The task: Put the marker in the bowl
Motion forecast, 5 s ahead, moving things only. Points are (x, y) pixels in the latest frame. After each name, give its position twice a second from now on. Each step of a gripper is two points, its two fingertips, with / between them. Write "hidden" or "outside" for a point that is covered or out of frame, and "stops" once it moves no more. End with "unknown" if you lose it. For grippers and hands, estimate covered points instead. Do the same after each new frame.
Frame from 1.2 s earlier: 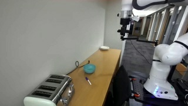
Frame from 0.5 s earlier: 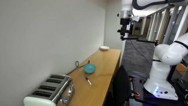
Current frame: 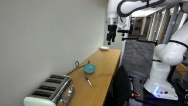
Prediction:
purple and white marker: (88, 81) (88, 81) (88, 81) (88, 81) (88, 81) (88, 81) (88, 81) (88, 81) (88, 80) (88, 74) (89, 68)
gripper: (113, 42)/(109, 45) (100, 54)/(94, 56) (94, 66)/(87, 69) (92, 73)/(85, 76) (91, 77)/(84, 80) (91, 78)/(85, 80) (92, 79)/(86, 81) (90, 81)/(87, 82) (88, 81)/(87, 81) (88, 75)/(87, 75) (91, 68)/(90, 68)

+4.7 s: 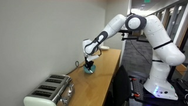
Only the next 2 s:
purple and white marker: (89, 70) (90, 66) (89, 66) (89, 69) (89, 69)
gripper: (90, 70)/(89, 71) (91, 67)/(90, 67) (90, 65)/(89, 65) (90, 64)/(87, 65) (91, 60)/(85, 62)

